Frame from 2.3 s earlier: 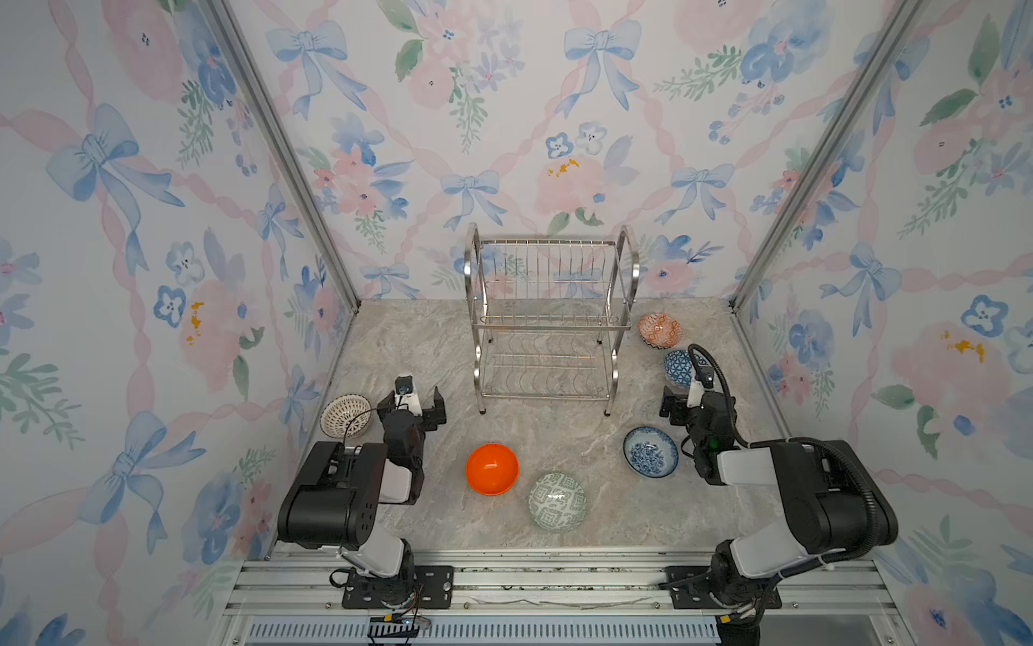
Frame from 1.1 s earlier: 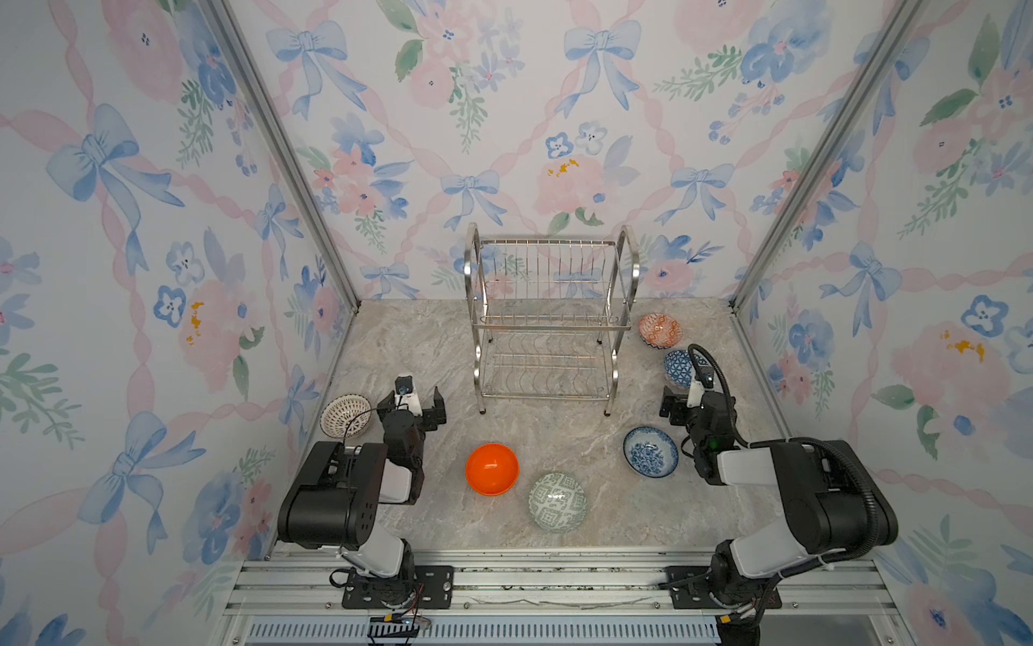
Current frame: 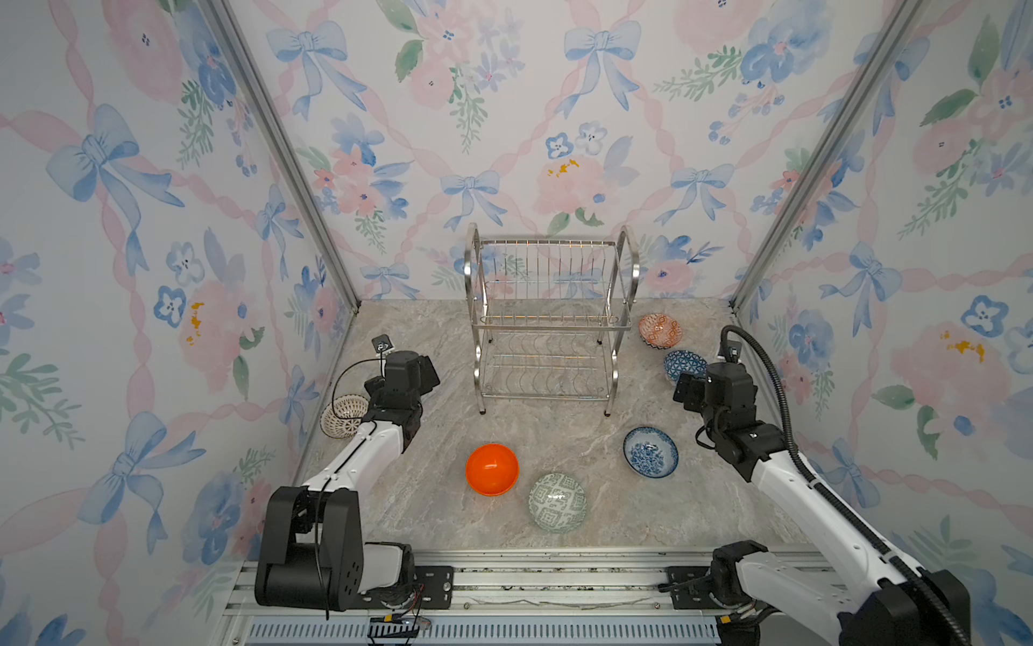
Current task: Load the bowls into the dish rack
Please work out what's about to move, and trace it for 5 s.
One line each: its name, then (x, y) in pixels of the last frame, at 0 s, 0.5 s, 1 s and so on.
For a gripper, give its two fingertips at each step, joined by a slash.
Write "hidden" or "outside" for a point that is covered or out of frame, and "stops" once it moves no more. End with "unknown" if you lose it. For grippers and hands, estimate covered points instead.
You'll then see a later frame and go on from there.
metal wire dish rack: (550, 315) (550, 315) (550, 315) (547, 314) (538, 311) (537, 306) (539, 302) (541, 297) (541, 297) (542, 293) (549, 291)
robot's left gripper: (383, 378)/(422, 361) (414, 419)/(446, 395) (438, 431)/(466, 406) (445, 425)/(473, 400) (447, 417)/(474, 392) (447, 419)/(475, 395) (456, 401)/(485, 378) (470, 391)/(500, 370) (468, 392)/(499, 371) (463, 394)/(494, 372) (461, 396)/(492, 375)
robot's right gripper: (685, 374)/(730, 383) (626, 397)/(668, 397) (603, 386)/(643, 387) (606, 378)/(631, 380) (599, 367)/(614, 367) (602, 350)/(614, 350) (609, 347)/(622, 348) (611, 344)/(630, 348) (606, 332)/(629, 335) (609, 325)/(617, 326) (613, 336)/(619, 337)

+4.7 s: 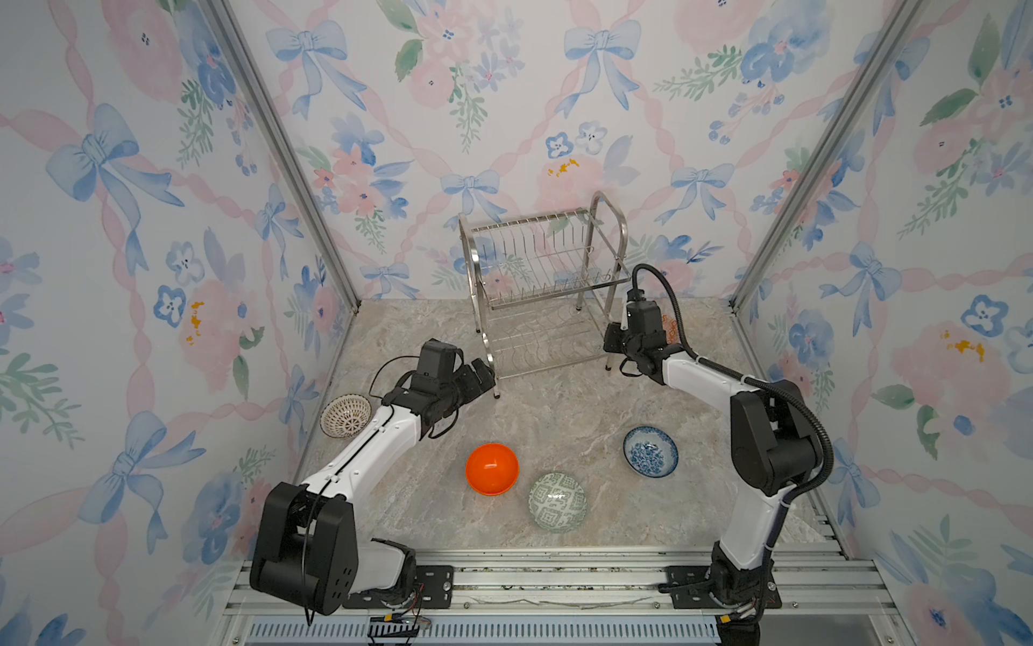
plain orange bowl: (492, 468) (492, 468) (492, 468) (492, 468) (492, 468) (494, 468) (500, 463) (522, 441) (541, 434) stops
robot's left gripper: (462, 395)/(493, 373) (456, 396)/(487, 374) (445, 399)/(476, 375) (447, 413)/(477, 388) (455, 458)/(491, 436) (457, 487)/(481, 473) (473, 469)/(479, 466) (500, 444)/(501, 444) (516, 438)/(528, 434) (515, 438)/(533, 434) (525, 465)/(543, 466)
robot's right gripper: (609, 330)/(616, 330) (610, 341)/(617, 342) (607, 346)/(634, 349) (631, 366)/(672, 371) (633, 379)/(675, 383) (625, 400)/(667, 401) (625, 409)/(666, 409) (626, 411)/(667, 411) stops

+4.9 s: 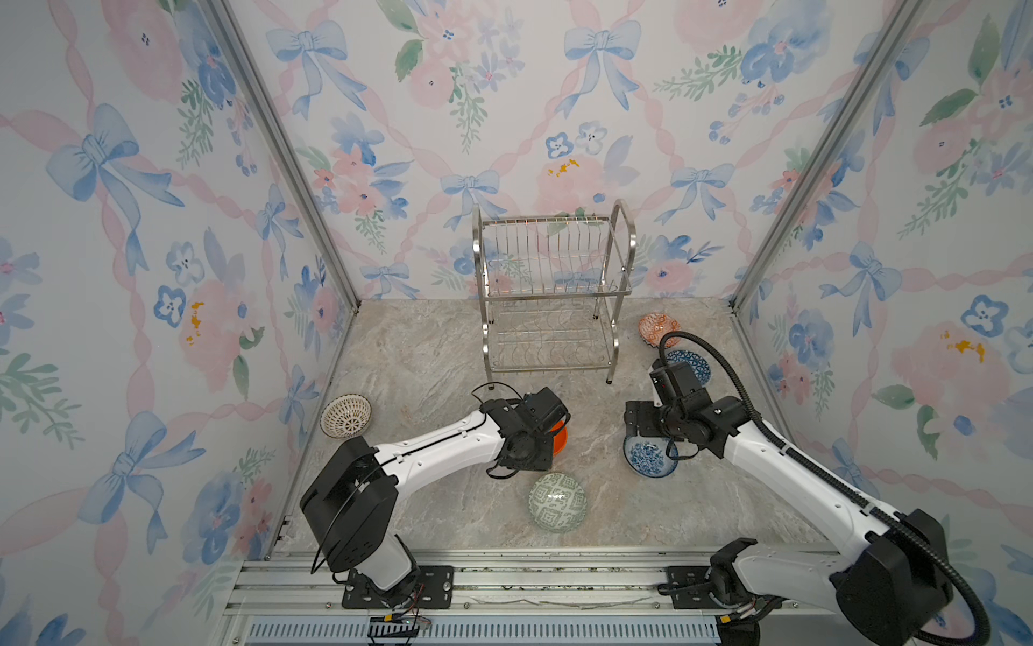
green patterned bowl: (557, 501) (557, 501) (557, 501) (557, 500) (555, 494) (540, 481) (514, 453) (488, 425) (477, 414) stops
robot's left gripper: (527, 461)/(545, 462) (531, 476)/(549, 479) (534, 480)/(550, 483) (533, 486)/(546, 490) (533, 489)/(538, 490) (514, 482)/(516, 482) (474, 470)/(475, 470) (457, 437)/(458, 436) (456, 427)/(460, 426) (439, 430)/(471, 416) (445, 435)/(482, 415)
robot's right gripper: (626, 417)/(666, 418) (627, 417)/(667, 418) (630, 415)/(671, 416) (631, 415)/(672, 417) (631, 415)/(672, 417) (631, 415)/(671, 417) (630, 416)/(671, 418) (629, 417)/(669, 418) (622, 413)/(663, 415) (587, 416)/(626, 410) (542, 429)/(582, 421)

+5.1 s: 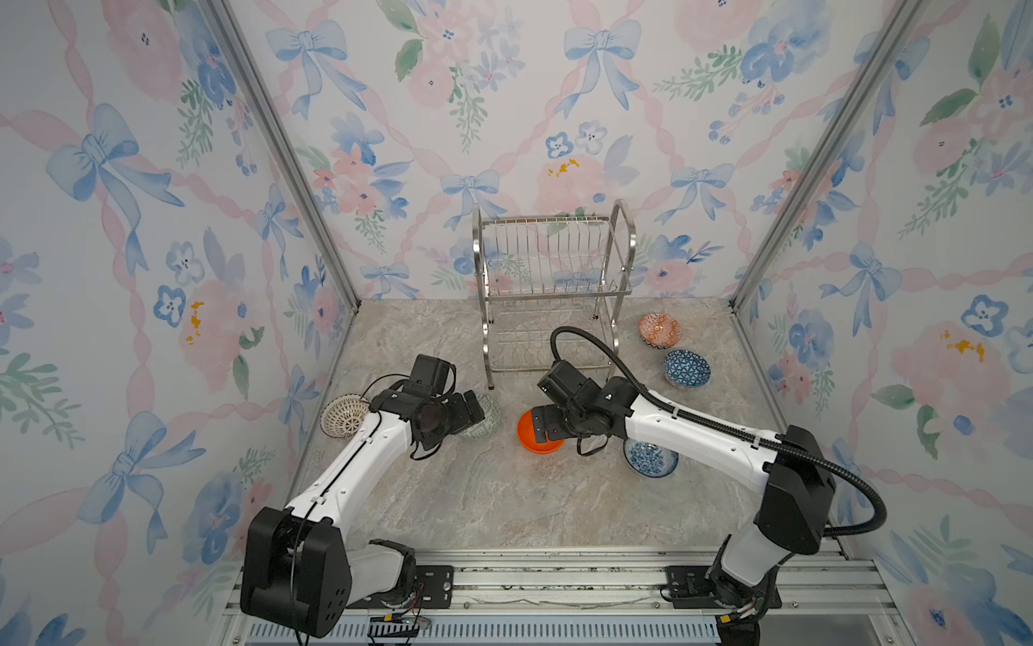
plain orange bowl: (541, 430) (541, 430) (541, 430) (541, 430) (541, 430) (548, 424) (553, 419) (543, 404) (535, 387) (528, 370) (521, 354)
robot's left gripper: (447, 434)/(482, 413) (439, 445)/(471, 421) (440, 445)/(472, 422) (440, 443)/(472, 420) (440, 443)/(472, 420) (438, 444)/(470, 421) (435, 438)/(468, 415) (436, 433)/(469, 410) (437, 424)/(470, 401) (438, 417)/(470, 393) (451, 376)/(482, 354)
robot's right gripper: (536, 428)/(575, 421) (497, 431)/(537, 428) (505, 431)/(538, 431) (509, 428)/(534, 428) (517, 418)/(535, 419) (523, 417)/(531, 417) (532, 414)/(534, 414) (520, 397)/(521, 397) (510, 387)/(511, 388) (512, 361)/(512, 361) (519, 347)/(519, 348)

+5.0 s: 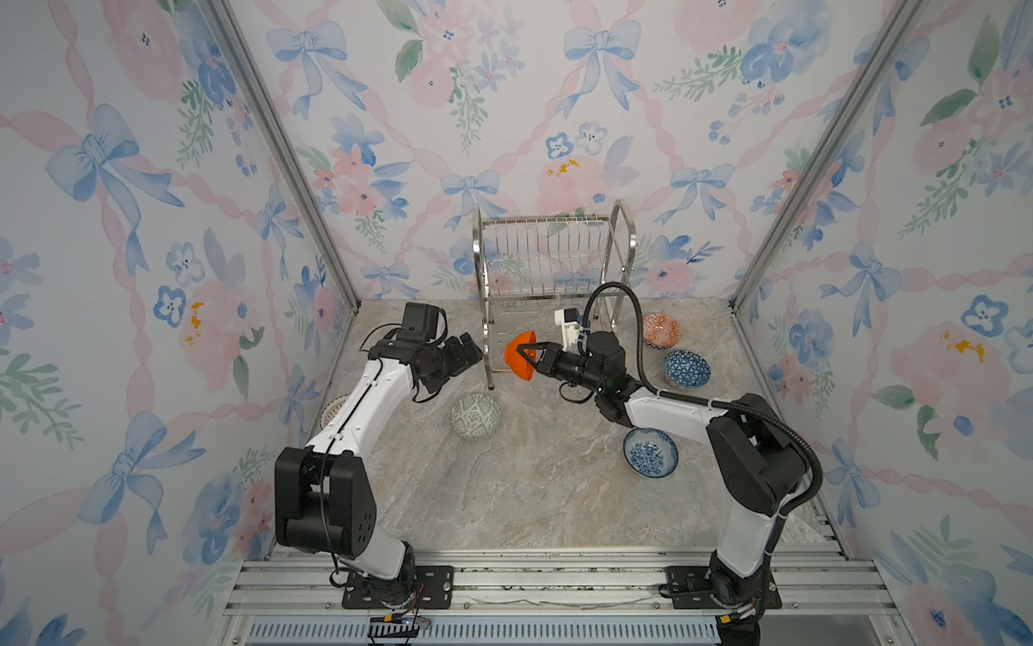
plain orange bowl: (521, 354) (532, 349) (535, 348) (533, 346) (533, 346) (536, 346) (541, 348) (544, 349) (543, 348) (549, 346) (560, 348)
robot's left gripper: (451, 376)/(482, 354) (474, 351)/(500, 336) (478, 346)/(494, 337) (487, 350)/(497, 345) (497, 357)/(503, 355) (496, 358)/(501, 357) (498, 359)/(502, 357) (492, 361)/(510, 360) (472, 363)/(508, 358) (488, 388)/(518, 376) (504, 374)/(518, 369)
robot's right gripper: (519, 347)/(519, 348) (532, 338)/(533, 338) (532, 342)/(532, 342) (530, 338)/(531, 338) (531, 337)/(532, 337) (532, 337)/(532, 337) (538, 338)/(538, 339) (539, 340)/(540, 340) (540, 339)/(540, 339) (545, 335)/(546, 335) (560, 333)/(560, 333)

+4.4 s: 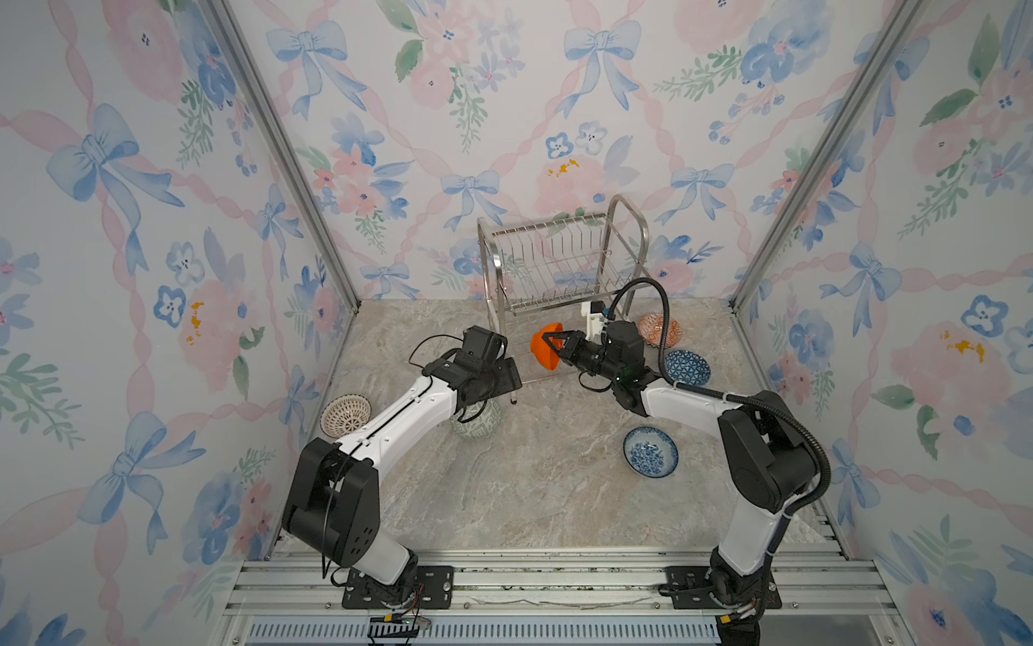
plain orange bowl: (547, 346) (558, 347) (568, 349) (576, 352) (562, 355) (549, 350) (536, 339) (526, 335) (523, 331) (522, 323) (521, 318)
robot's left gripper: (485, 387)/(517, 376) (501, 379)/(519, 371) (505, 370)/(510, 368) stops
robot's right gripper: (544, 335)/(545, 336) (557, 333)/(558, 333) (573, 330)/(573, 330) (572, 342)/(572, 343) (561, 346)/(561, 346) (549, 342)/(549, 342) (537, 331)/(537, 331) (528, 327)/(528, 328) (524, 319)/(525, 320) (525, 312)/(525, 312) (521, 308)/(521, 308)

